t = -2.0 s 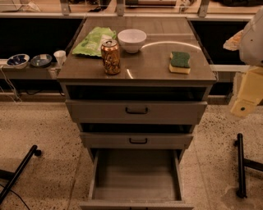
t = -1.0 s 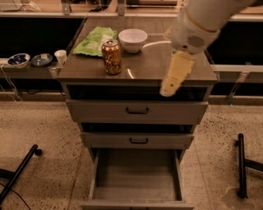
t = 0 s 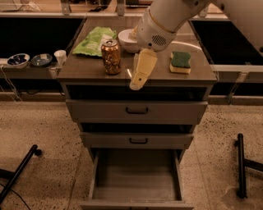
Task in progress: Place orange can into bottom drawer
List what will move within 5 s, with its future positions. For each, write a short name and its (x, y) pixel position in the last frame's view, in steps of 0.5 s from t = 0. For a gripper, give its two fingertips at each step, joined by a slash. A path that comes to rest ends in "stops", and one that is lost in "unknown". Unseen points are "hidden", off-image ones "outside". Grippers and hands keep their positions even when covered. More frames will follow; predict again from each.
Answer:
orange can: (111, 57) (111, 57) (111, 57) (111, 57) (111, 57) (110, 57) (107, 56) (110, 68) (115, 89) (114, 104) (128, 121)
robot gripper: (134, 88)/(136, 59) (129, 85)/(133, 65) (119, 75)/(124, 60) (108, 66)/(113, 53) (95, 58)/(104, 44) (93, 58)/(101, 46) (95, 57)/(99, 47) (100, 72)/(103, 57) (106, 103)/(106, 80) (106, 117)/(105, 96) (120, 132)/(121, 113)

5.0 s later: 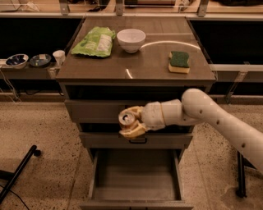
orange can: (128, 121) (149, 141) (151, 148) (152, 154) (154, 158) (151, 162) (149, 166) (146, 169) (143, 172) stops
robot gripper: (120, 132)/(121, 113) (141, 151)/(141, 134) (144, 156)/(144, 140) (144, 161)/(146, 146) (145, 162)/(150, 149) (143, 165)/(148, 154) (141, 169)/(147, 157) (138, 172)/(144, 161) (135, 176)/(141, 165) (135, 176)/(141, 165) (134, 181)/(145, 161)

